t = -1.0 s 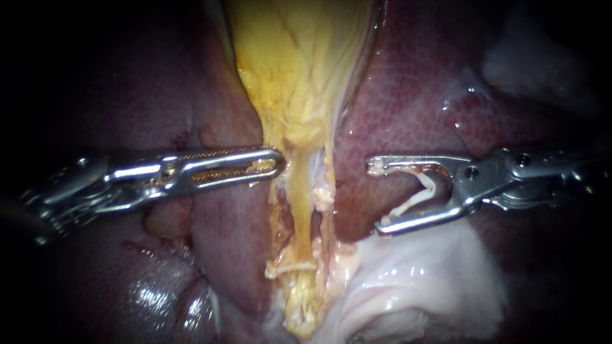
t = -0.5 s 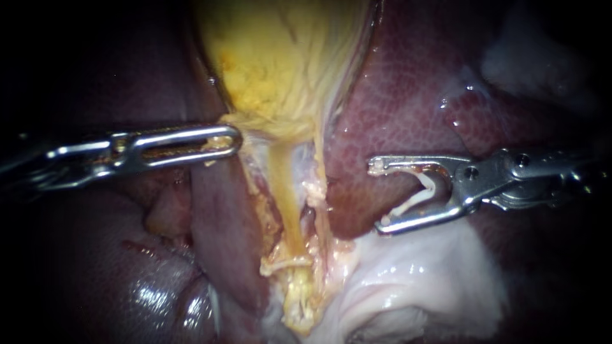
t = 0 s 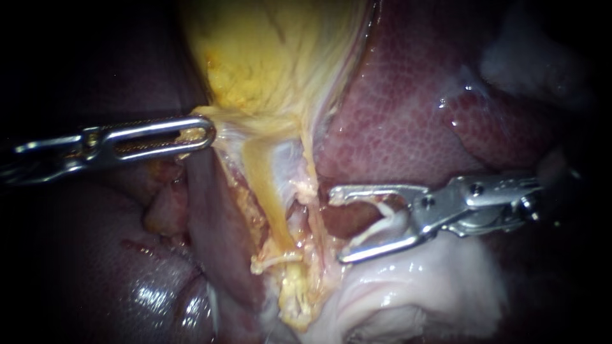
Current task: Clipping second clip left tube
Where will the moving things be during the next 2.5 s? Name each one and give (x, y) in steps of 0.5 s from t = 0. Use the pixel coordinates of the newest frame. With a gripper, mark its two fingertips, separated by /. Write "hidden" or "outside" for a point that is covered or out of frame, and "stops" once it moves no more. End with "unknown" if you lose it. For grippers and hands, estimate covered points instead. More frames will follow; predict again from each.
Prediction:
white surgical clip: (373, 222) (346, 237) (319, 252) (294, 265) (275, 265) (264, 266)
right gripper (clip applier): (330, 195)/(338, 258) (307, 212)/(315, 272) (285, 230)/(291, 286) (263, 245)/(269, 296) (241, 252)/(251, 293) (229, 256)/(240, 290)

